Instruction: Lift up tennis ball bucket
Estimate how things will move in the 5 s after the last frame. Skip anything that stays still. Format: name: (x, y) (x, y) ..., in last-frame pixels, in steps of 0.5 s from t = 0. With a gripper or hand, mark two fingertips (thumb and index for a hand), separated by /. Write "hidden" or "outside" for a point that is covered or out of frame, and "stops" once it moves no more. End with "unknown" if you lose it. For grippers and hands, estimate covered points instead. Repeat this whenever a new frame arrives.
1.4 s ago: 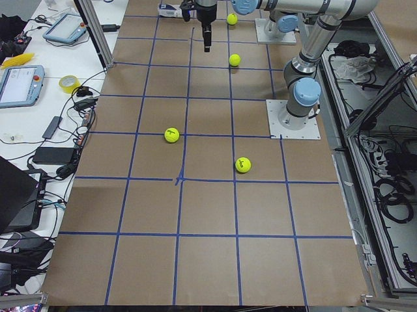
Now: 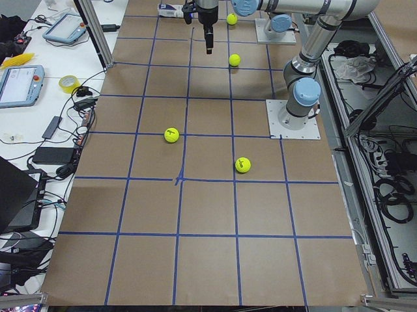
clear tennis ball can: (173, 11) (173, 11) (173, 11) (173, 10) (173, 9) (173, 8) (173, 15) (173, 25) (175, 39) (177, 53) (180, 67)
robot's left gripper: (209, 54)/(208, 42) (209, 54)/(208, 42) (209, 54)/(208, 42) (210, 55)/(208, 42) (211, 56)/(209, 43) (211, 57)/(209, 44) (213, 59)/(211, 46) (213, 61)/(211, 48) (208, 80)/(207, 66) (207, 84)/(207, 70) (207, 84)/(207, 70)
robot's right gripper: outside outside (153, 6)/outside (158, 12)/(161, 5) (160, 15)/(163, 8) (161, 15)/(162, 9) (159, 10)/(159, 4) (166, 31)/(161, 26) (175, 59)/(164, 55) (183, 70)/(170, 69) (187, 75)/(174, 74)

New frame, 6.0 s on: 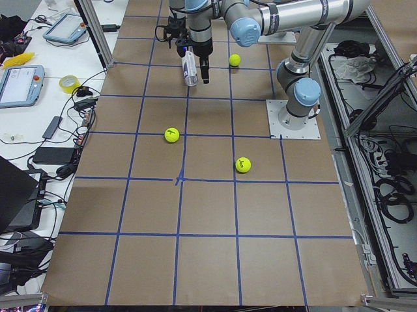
clear tennis ball can: (190, 68) (190, 68) (191, 68) (191, 68) (191, 68) (191, 68) (185, 62) (176, 52) (169, 46) (166, 54) (163, 61)
robot's left gripper: (206, 83)/(206, 69) (198, 74)/(197, 56) (189, 68)/(189, 50) (190, 71)/(190, 53) (193, 78)/(192, 61) (195, 79)/(194, 63) (194, 77)/(192, 64) (184, 65)/(183, 63) (166, 44)/(165, 43) (160, 48)/(160, 47) (163, 52)/(163, 51)
robot's right gripper: (188, 49)/(172, 47) (191, 16)/(177, 13) outside outside outside outside outside outside outside stops

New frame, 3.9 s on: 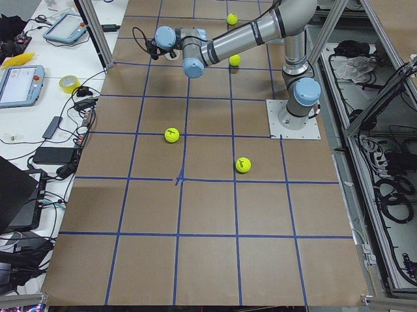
clear tennis ball can: (169, 45) (166, 52) (163, 59) (160, 67) (162, 67) stops
hand on the left: outside outside outside outside outside outside outside outside (371, 235)/(370, 241) (360, 180)/(356, 187) outside
hand on the right: outside outside outside outside outside outside outside outside (400, 180)/(392, 190) (395, 169)/(392, 175) outside
robot's left gripper: (169, 47)/(168, 46) (160, 46)/(160, 45) (162, 51)/(163, 50) (162, 55)/(163, 55) (164, 56)/(165, 55) (166, 55)/(166, 54) (164, 52)/(169, 41) (171, 39)/(176, 26) (184, 44)/(187, 31) (196, 56)/(197, 43) (201, 61)/(200, 48)

